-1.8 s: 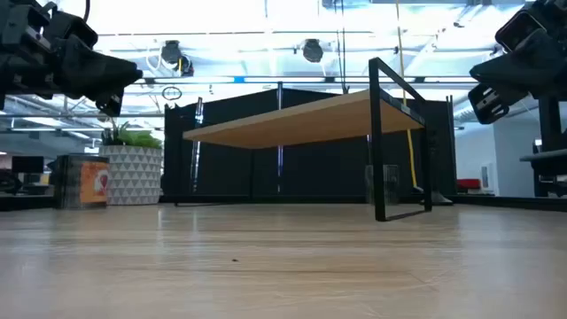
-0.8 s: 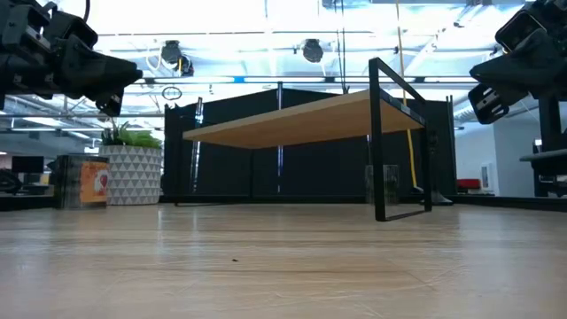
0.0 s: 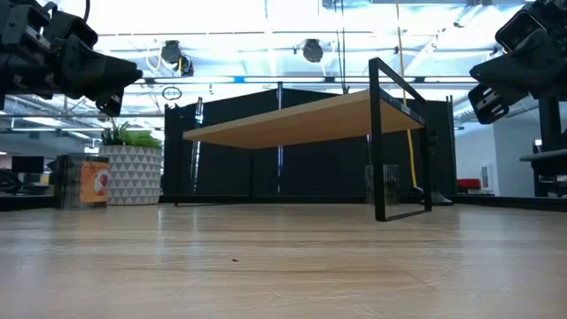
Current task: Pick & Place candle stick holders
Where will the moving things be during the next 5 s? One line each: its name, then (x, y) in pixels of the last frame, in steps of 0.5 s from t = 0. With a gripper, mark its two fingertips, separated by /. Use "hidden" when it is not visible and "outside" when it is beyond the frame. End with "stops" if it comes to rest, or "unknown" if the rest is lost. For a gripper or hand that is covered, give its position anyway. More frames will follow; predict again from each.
robot's left gripper: (140, 73)/(134, 68) (140, 73)/(134, 68) (140, 73)/(134, 68) (140, 73)/(134, 68) (149, 76)/(146, 71) (152, 69)/(149, 64) stops
robot's right gripper: (476, 75)/(475, 76) (476, 75)/(475, 76) (476, 75)/(475, 76) (457, 39)/(456, 40) (443, 23)/(443, 24) (433, 4)/(433, 4) outside (394, 49)/(394, 49) (411, 100)/(411, 100) (420, 106)/(420, 106) (419, 106)/(421, 106)

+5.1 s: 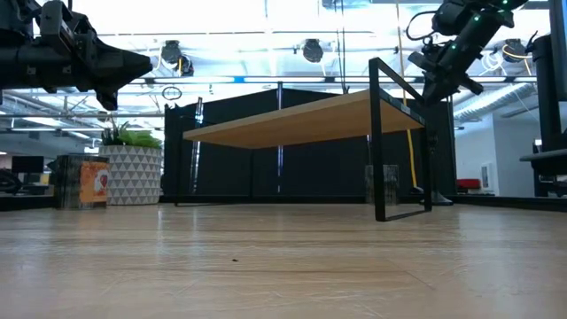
robot's right gripper: (420, 106)/(422, 106) (427, 112)/(430, 112) (422, 110)/(433, 113) (422, 113)/(434, 114) (423, 118)/(436, 118) (427, 122)/(440, 122) (428, 122)/(440, 122) (429, 126)/(442, 125) (430, 135)/(443, 133) (432, 139)/(439, 138) (434, 146)/(434, 146)

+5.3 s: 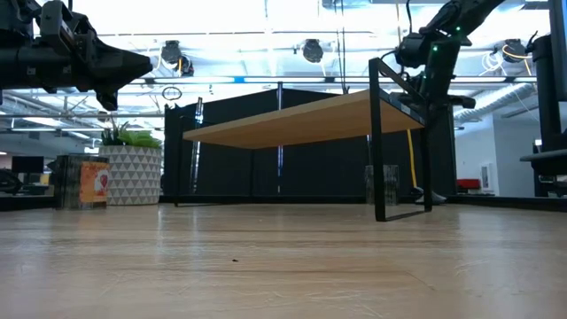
black candlestick holder: (430, 163) (430, 163) (430, 163) (430, 163) (431, 163) (431, 163) (431, 164) (431, 164) (431, 163) (428, 142) (422, 106)
robot's left gripper: (151, 66)/(149, 60) (151, 66)/(149, 60) (151, 58)/(148, 52) (145, 33)/(142, 26) (143, 26)/(139, 18) stops
robot's right gripper: (435, 146)/(435, 146) (434, 142)/(434, 142) (433, 140)/(433, 140) (434, 137)/(434, 137) (433, 135)/(433, 135) (430, 141)/(437, 141) (430, 146)/(436, 146) (433, 147)/(434, 147) (437, 141)/(437, 141) (439, 134)/(439, 134) (444, 97)/(444, 97)

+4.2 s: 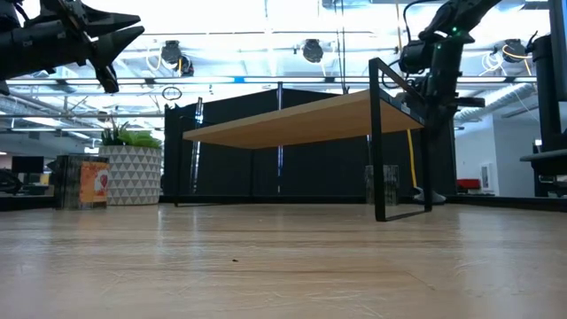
black candlestick holder: (431, 163) (426, 127) (420, 91) (406, 64) (382, 51) (382, 55) (394, 64) (401, 69) (393, 66) stops
robot's right gripper: (438, 138)/(438, 138) (440, 124)/(440, 124) (442, 76)/(443, 76) (414, 29)/(415, 29) (396, 18)/(396, 18) (396, 22)/(396, 22) (411, 34)/(411, 35) (408, 35)/(411, 38) (394, 28)/(397, 31) (387, 14)/(389, 18) outside

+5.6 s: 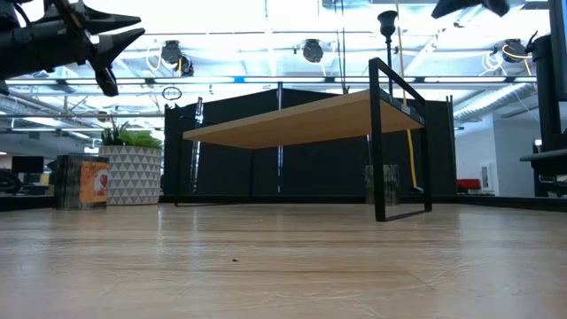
robot's left gripper: (144, 27)/(140, 18) (142, 24)/(138, 15) (138, 14)/(133, 5) (145, 13)/(142, 3) outside outside outside outside outside outside outside
robot's right gripper: (430, 20)/(430, 20) (435, 48)/(435, 48) (449, 49)/(449, 49) (445, 84)/(445, 84) (440, 99)/(440, 99) stops

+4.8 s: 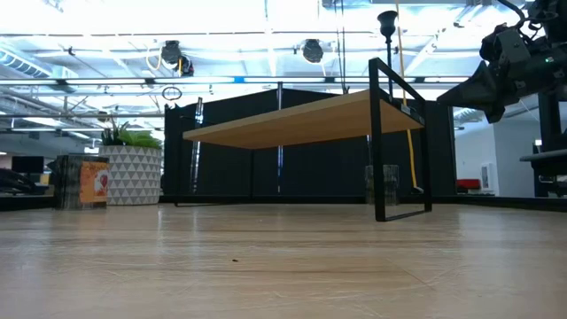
black candlestick holder: hidden hidden hidden hidden (38, 8) (75, 21) (113, 34) (220, 22) (331, 6) (366, 8) (377, 9)
robot's right gripper: (438, 101)/(438, 101) (439, 101)/(439, 101) (439, 101)/(439, 101) (439, 101)/(439, 101) (438, 100)/(438, 100) (436, 82)/(436, 82) (442, 51)/(442, 51) outside outside outside outside

